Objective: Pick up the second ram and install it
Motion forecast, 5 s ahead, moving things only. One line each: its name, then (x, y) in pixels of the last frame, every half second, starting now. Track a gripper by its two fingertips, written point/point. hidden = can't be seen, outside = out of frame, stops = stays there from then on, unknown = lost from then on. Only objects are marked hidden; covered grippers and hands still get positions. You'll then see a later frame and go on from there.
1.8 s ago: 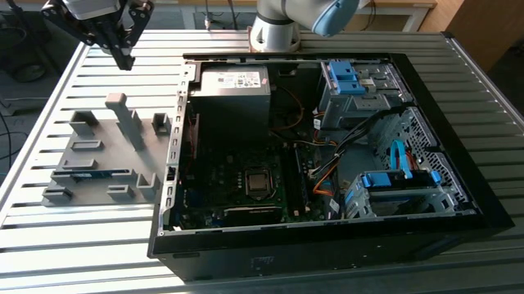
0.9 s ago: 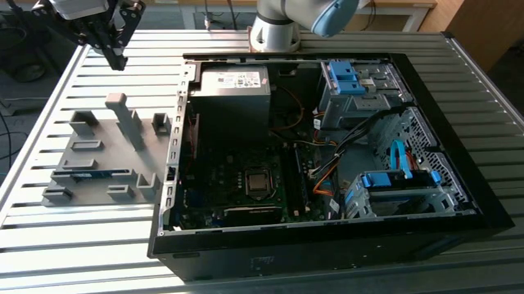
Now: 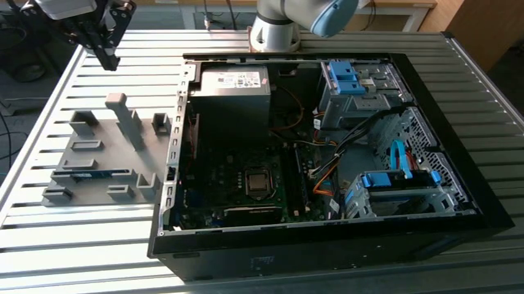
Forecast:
gripper: (114, 68)/(114, 68) (110, 68)/(110, 68) (106, 68)/(105, 68) (102, 68)/(101, 68) (98, 68)/(98, 68) (94, 68)/(94, 68) (90, 68)/(90, 68) (86, 68)/(85, 68) (81, 68)/(80, 68) (76, 68)/(76, 68) (71, 68)/(71, 68)

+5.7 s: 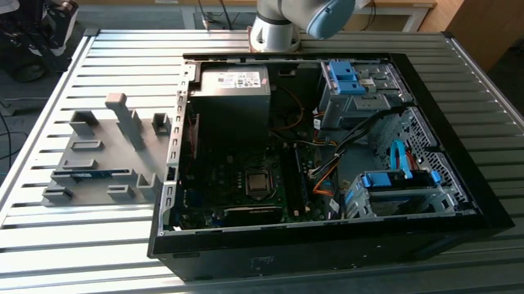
gripper: (65, 68)/(65, 68) (61, 68)/(61, 68) (56, 68)/(56, 68) (50, 68)/(49, 68) (41, 68)/(41, 68) stops

